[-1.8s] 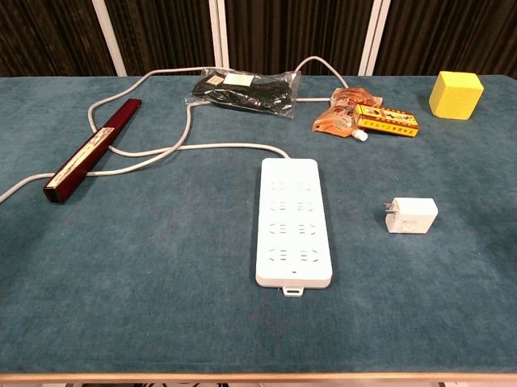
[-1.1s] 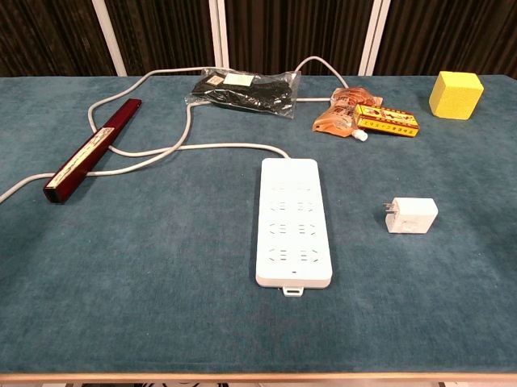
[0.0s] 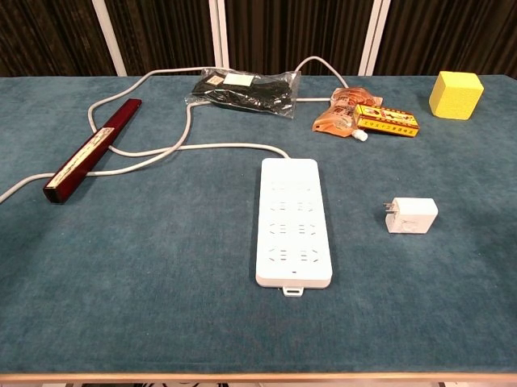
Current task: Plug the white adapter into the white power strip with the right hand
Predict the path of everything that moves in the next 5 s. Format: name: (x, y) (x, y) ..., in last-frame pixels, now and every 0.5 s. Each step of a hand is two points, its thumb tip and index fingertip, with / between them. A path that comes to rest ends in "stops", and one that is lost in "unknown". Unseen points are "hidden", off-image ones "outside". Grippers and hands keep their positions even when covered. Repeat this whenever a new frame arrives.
white adapter: (411, 215) (411, 215) (411, 215) (411, 215) (407, 214) (398, 214) (387, 210) (380, 206) stops
right robot hand: outside (515, 278)/(477, 211) (505, 283)/(458, 218) (492, 284)/(443, 220) (479, 280)/(432, 217) (464, 272)/(421, 216) (446, 260)/(410, 214) (440, 242)/(404, 193) (435, 220)/(403, 158) (409, 216)/(401, 158) (388, 223)/(393, 181)

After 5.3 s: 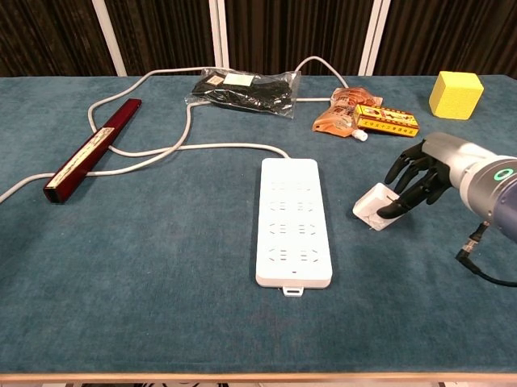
white adapter: (380, 206) (380, 204) (379, 203) (375, 202) (369, 194) (356, 175) (339, 135) (334, 129) (344, 152) (332, 146) (316, 152)
right robot hand: (380, 213)/(387, 181) (370, 211)/(377, 184) (371, 206)/(379, 182) (367, 205)/(375, 181) (362, 199)/(369, 173) (352, 180)/(354, 152) (335, 142)/(332, 113) (330, 140)/(321, 112) (341, 162)/(331, 134) (327, 155)/(320, 127) (310, 161)/(305, 134)

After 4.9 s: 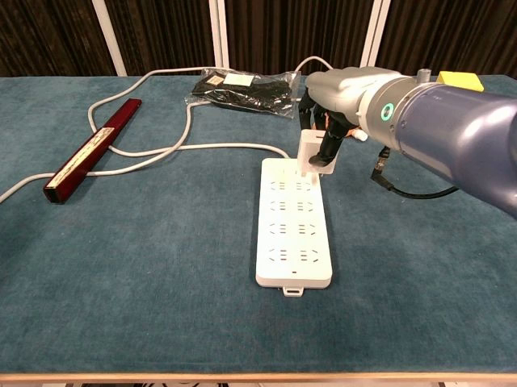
white adapter: (317, 152) (309, 152) (310, 153) (311, 156) (313, 159) (313, 163) (313, 165) (313, 167) (313, 168) stops
right robot hand: (312, 161)/(306, 134) (303, 160)/(298, 133) (304, 162)/(298, 135) (305, 165)/(298, 138) (307, 168)/(300, 140) (307, 172)/(300, 144) (307, 174)/(300, 147) (307, 176)/(300, 148) (308, 178)/(300, 150) (306, 181)/(299, 153) (306, 182)/(297, 155)

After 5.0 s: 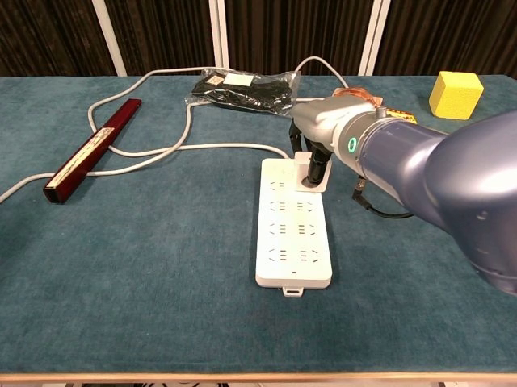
white power strip: (292, 224) (292, 225) (291, 226) (290, 227) (288, 229) (288, 231) stops
right robot hand: (306, 182)/(297, 155) (306, 186)/(297, 157) (304, 189)/(294, 161) (302, 192)/(291, 167) (299, 194)/(288, 171) (299, 196)/(288, 172) (303, 195)/(289, 167) (308, 188)/(290, 154) (363, 124)/(343, 86) outside outside

